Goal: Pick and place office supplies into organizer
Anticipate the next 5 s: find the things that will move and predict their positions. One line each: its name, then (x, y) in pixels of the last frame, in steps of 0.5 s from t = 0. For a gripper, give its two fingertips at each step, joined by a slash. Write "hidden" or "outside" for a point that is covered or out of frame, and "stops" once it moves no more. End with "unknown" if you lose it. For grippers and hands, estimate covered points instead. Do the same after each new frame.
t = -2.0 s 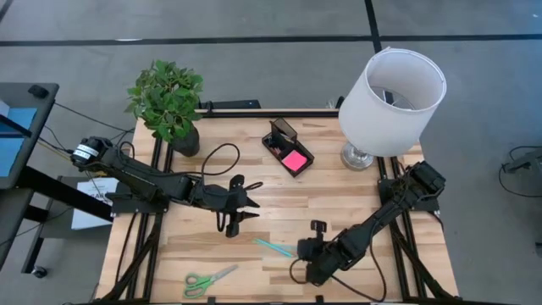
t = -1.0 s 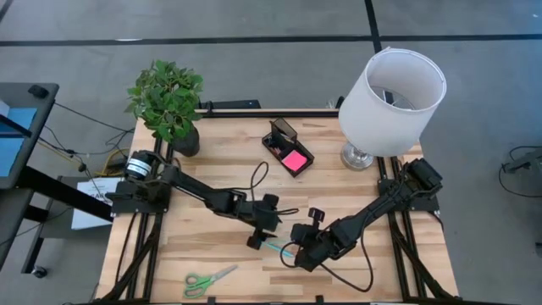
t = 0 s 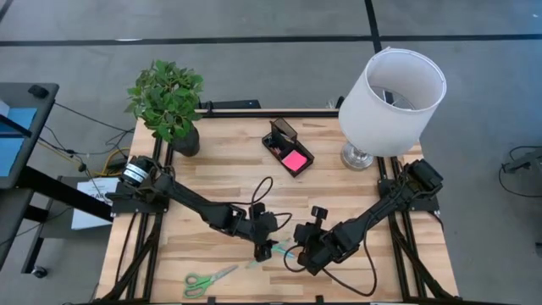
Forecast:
light green pen: (268, 253) (266, 254) (265, 254) (256, 241) hidden hidden hidden hidden hidden hidden hidden
potted green plant: (168, 107) (168, 107) (168, 107) (168, 107) (168, 107) (168, 107) (174, 103) stops
robot's left gripper: (276, 229)/(278, 242) (283, 230)/(286, 242) (285, 232)/(288, 244) (282, 229)/(282, 230) (299, 191)/(299, 192) (321, 145)/(321, 146) (321, 146)/(321, 146) (313, 129)/(313, 129) (316, 123)/(316, 124) (319, 122)/(319, 122) (319, 118)/(319, 124)
robot's right gripper: (298, 230)/(298, 230) (307, 220)/(307, 220) (309, 220)/(309, 220) (309, 222)/(309, 222) (312, 228)/(312, 228) (328, 253)/(328, 253) (334, 263)/(334, 263) stops

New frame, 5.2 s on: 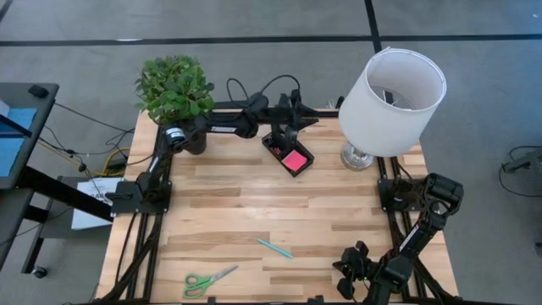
robot's left gripper: (320, 115)/(319, 121) (312, 183)/(308, 190) (287, 253)/(283, 260) (295, 262)/(292, 268) (299, 253)/(296, 260) (296, 251)/(295, 258) (298, 249)/(297, 256) (296, 254)/(294, 260) (295, 254)/(293, 261) (292, 253)/(290, 259) (290, 255)/(289, 256)
robot's right gripper: (333, 265)/(333, 265) (334, 262)/(334, 262) (330, 255)/(330, 255) (327, 252)/(327, 252) stops

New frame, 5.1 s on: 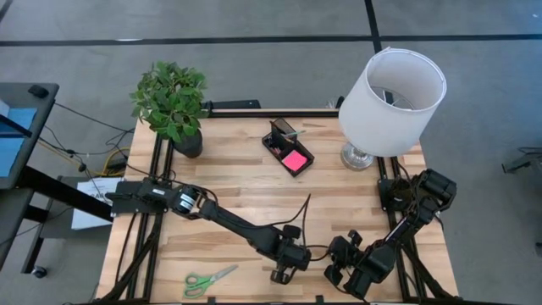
robot's left gripper: (290, 255)/(290, 256) (305, 239)/(305, 239) (324, 156)/(324, 156) (317, 123)/(317, 123) (306, 119)/(306, 119) (296, 120)/(296, 122) (292, 120)/(294, 127) (260, 173)/(262, 181) (215, 232)/(218, 240) (182, 256)/(185, 262) (187, 273)/(190, 279)
robot's right gripper: (327, 251)/(327, 251) (327, 252)/(327, 252) (328, 253)/(328, 253) (332, 258)/(332, 258) (329, 264)/(329, 264) (328, 263)/(328, 263) (325, 259)/(325, 259) (311, 252)/(311, 252) (276, 246)/(277, 240) (272, 236)/(273, 230) (275, 236)/(276, 230)

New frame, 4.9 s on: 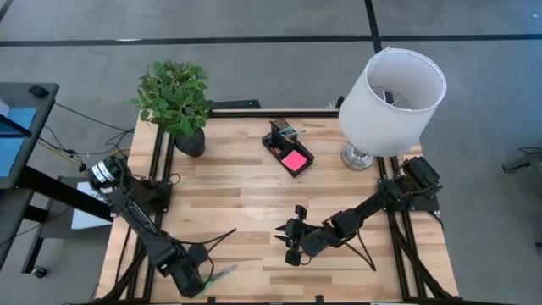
green-handled scissors: (208, 281) (209, 280) (210, 281) (237, 241) (259, 173) (262, 140) (260, 121) (263, 113) (267, 110) (270, 109) (275, 110)
robot's left gripper: (188, 272)/(191, 278) (187, 276)/(190, 282) (191, 273)/(192, 275) (212, 241)/(212, 242) (249, 163)/(249, 164) (256, 105)/(256, 105) (263, 107)/(263, 107) (265, 97)/(265, 97) (269, 94)/(269, 94) (273, 91)/(272, 91) (279, 95)/(278, 95)
robot's right gripper: (274, 236)/(275, 230) (277, 246)/(277, 240) (278, 248)/(278, 242) (280, 254)/(281, 248) (288, 267)/(289, 261) (292, 268)/(293, 262) (297, 271)/(298, 265) stops

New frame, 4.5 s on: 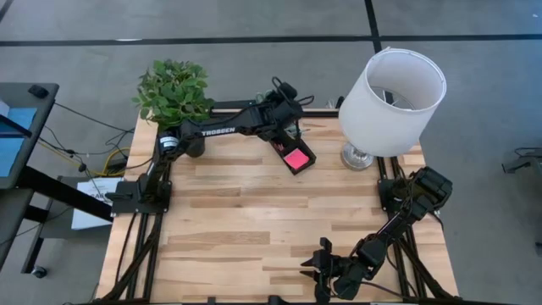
green-handled scissors: (270, 108) (276, 110) (281, 112) hidden hidden hidden hidden hidden hidden hidden hidden
robot's left gripper: (273, 91)/(272, 92) (279, 95)/(279, 96) (289, 99)/(285, 101) (297, 98)/(291, 103) (292, 88)/(290, 96) (241, 89)/(247, 99) (241, 120)/(246, 132) (232, 152)/(236, 165) (226, 171)/(230, 184) (212, 207)/(218, 220) (199, 219)/(204, 233)
robot's right gripper: (300, 272)/(301, 266) (300, 272)/(301, 266) (301, 270)/(302, 264) (301, 270)/(302, 264) (319, 286)/(318, 279) (337, 292)/(335, 284) (335, 292)/(333, 284) (327, 281)/(326, 274) (343, 279)/(340, 271) outside outside

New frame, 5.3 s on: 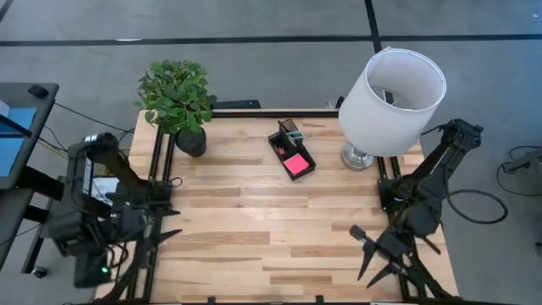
robot's left gripper: (182, 213)/(184, 228) (182, 208)/(180, 221) (189, 192)/(187, 202) (193, 189)/(193, 199) (193, 177)/(194, 185) (193, 172)/(196, 181) (196, 183)/(199, 190) (195, 186)/(197, 198) (197, 222)/(189, 234) (193, 234)/(183, 244) (191, 230)/(180, 240)
robot's right gripper: (367, 292)/(359, 285) (381, 257)/(374, 253) (387, 243)/(381, 239) (378, 234)/(372, 229) (370, 236)/(365, 231) stops

